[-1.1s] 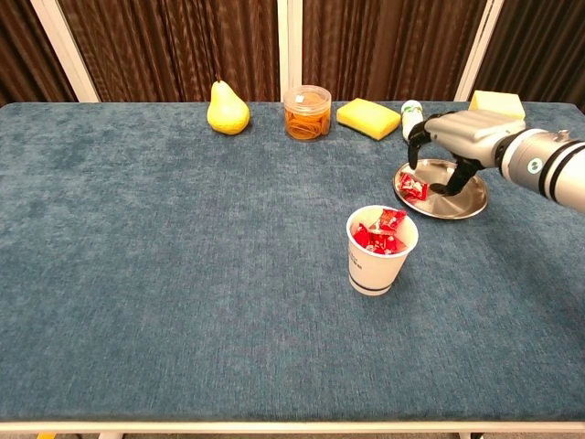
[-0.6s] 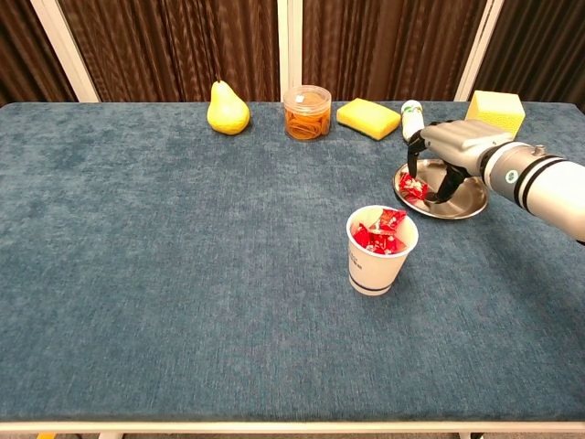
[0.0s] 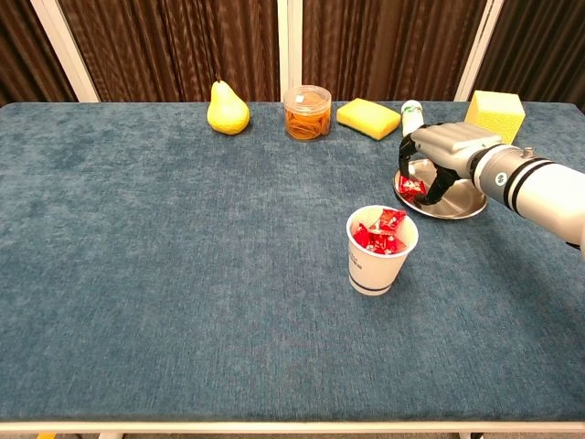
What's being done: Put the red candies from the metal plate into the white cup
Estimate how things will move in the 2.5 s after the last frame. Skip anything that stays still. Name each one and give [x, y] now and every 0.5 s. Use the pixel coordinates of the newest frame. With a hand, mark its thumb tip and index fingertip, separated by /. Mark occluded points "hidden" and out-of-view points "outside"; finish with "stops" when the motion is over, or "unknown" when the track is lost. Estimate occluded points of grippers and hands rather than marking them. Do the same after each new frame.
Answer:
red wrapped candy: [411, 187] [411, 172] [398, 194] [391, 222] [387, 230] [385, 232]
five-fingered robot hand: [419, 198]/[405, 177] [417, 181]/[405, 163] [409, 204]/[388, 183] [403, 231]/[378, 210] [399, 237]/[357, 211] [488, 168]/[437, 110]

